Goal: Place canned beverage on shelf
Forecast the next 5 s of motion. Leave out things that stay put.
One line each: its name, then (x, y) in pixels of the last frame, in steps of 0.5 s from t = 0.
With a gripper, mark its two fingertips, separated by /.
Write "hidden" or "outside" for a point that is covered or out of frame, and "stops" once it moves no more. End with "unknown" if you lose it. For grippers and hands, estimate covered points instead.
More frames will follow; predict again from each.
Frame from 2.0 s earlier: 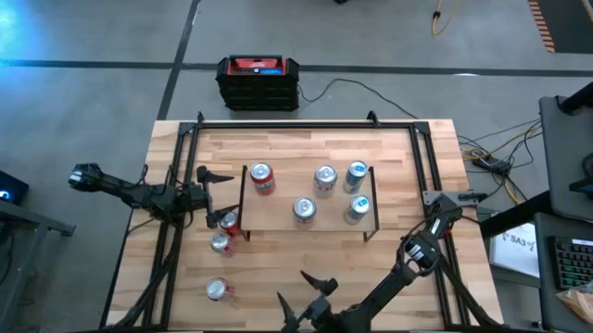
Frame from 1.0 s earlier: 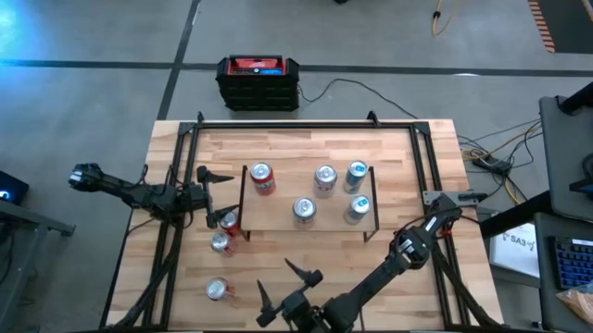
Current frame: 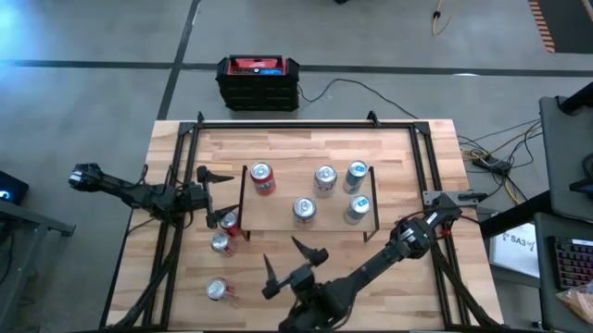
robot's right gripper: (268, 248)/(294, 233) (285, 239)/(309, 226) (286, 241)/(310, 227) (284, 235)/(309, 222) (286, 242)/(310, 228) (285, 244)/(308, 229) (274, 263)/(293, 242) (286, 255)/(309, 236) (285, 236)/(310, 222) (286, 240)/(311, 225) (305, 234)/(327, 219)

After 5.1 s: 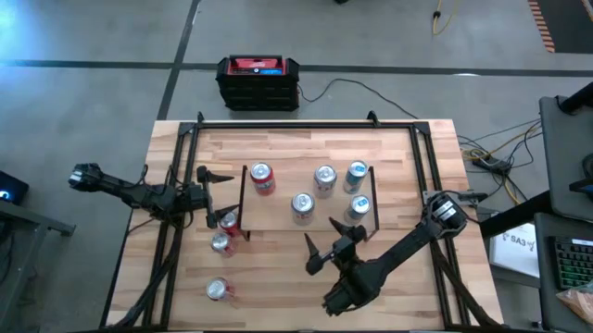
robot's right gripper: (306, 233)/(328, 219) (299, 229)/(322, 215) (292, 215)/(315, 204) (291, 212)/(315, 201) (289, 208)/(313, 198) (288, 206)/(312, 196) (288, 200)/(312, 191) (286, 198)/(310, 187) (286, 198)/(307, 189) (286, 200)/(303, 193) (288, 211)/(305, 203)

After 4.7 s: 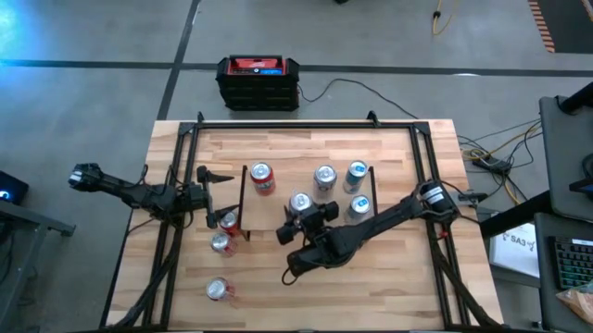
silver soda can: (301, 208) (307, 219) (310, 220) (310, 215) (310, 213) (309, 214) (311, 218) (319, 223) (326, 229) (321, 224) (318, 219)
small wooden shelf with black legs: (309, 201) (309, 201) (309, 201) (309, 201) (309, 201) (309, 201) (311, 203) (316, 207) (321, 212) (318, 206) (315, 201)
red soda can: (263, 179) (263, 179) (263, 179) (263, 179) (263, 179) (263, 179) (265, 182) (271, 188) (277, 195) (274, 188) (272, 183)
silver soda can: (324, 181) (324, 181) (324, 181) (324, 181) (324, 181) (324, 181) (327, 184) (334, 189) (341, 195) (337, 190) (335, 186)
slim blue and silver can: (355, 177) (355, 177) (355, 177) (355, 177) (355, 177) (355, 177) (357, 179) (364, 183) (370, 188) (366, 184) (364, 179)
slim silver can with blue tab: (357, 210) (357, 210) (357, 210) (358, 208) (359, 208) (359, 208) (361, 210) (368, 215) (375, 220) (371, 215) (367, 211)
robot's right gripper: (286, 204)/(303, 196) (291, 213)/(308, 205) (295, 213)/(312, 205) (295, 210)/(314, 201) (293, 207)/(315, 197) (293, 214)/(315, 203) (312, 235)/(333, 222) (337, 247)/(361, 244) (339, 247)/(362, 242) (330, 239)/(353, 235) (326, 233)/(350, 229)

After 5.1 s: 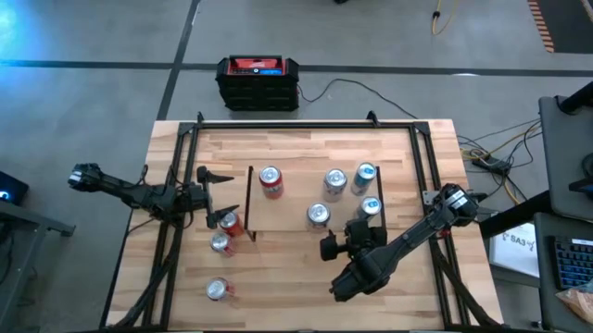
robot's right gripper: (326, 233)/(349, 228) (325, 230)/(348, 225) (324, 233)/(348, 228) (335, 258)/(359, 250) (346, 286)/(368, 276) (334, 296)/(350, 274) (335, 293)/(345, 266) (360, 263)/(364, 239) (375, 254)/(373, 233) (387, 255)/(380, 234) (390, 251)/(381, 231)

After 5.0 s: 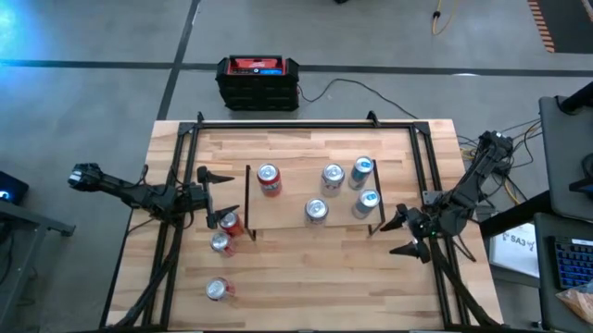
robot's left gripper: (234, 179)/(240, 204) (234, 179)/(240, 204) (234, 179)/(240, 204) (234, 179)/(240, 204) (234, 179)/(240, 204) (233, 177)/(240, 202) (225, 171)/(225, 198) (221, 187)/(228, 206) (231, 187)/(245, 206) (239, 212)/(256, 235) (256, 229)/(273, 255)
robot's right gripper: (390, 251)/(381, 231) (383, 239)/(379, 219) stops

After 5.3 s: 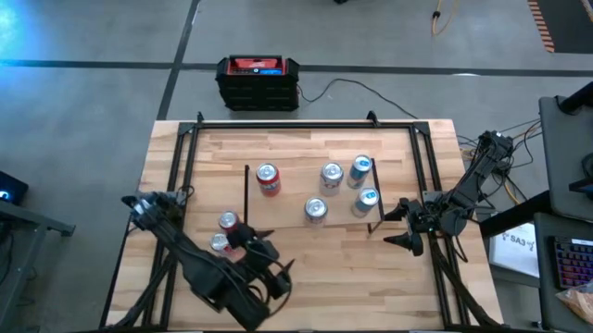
robot's left gripper: (275, 231)/(294, 258) (275, 248)/(300, 265) (261, 248)/(286, 255) (250, 235)/(275, 238) (252, 227)/(277, 232) (253, 222)/(278, 227) (254, 222)/(279, 227) (257, 231)/(281, 235) (258, 225)/(282, 230) (259, 227)/(283, 231) (268, 236)/(292, 243)

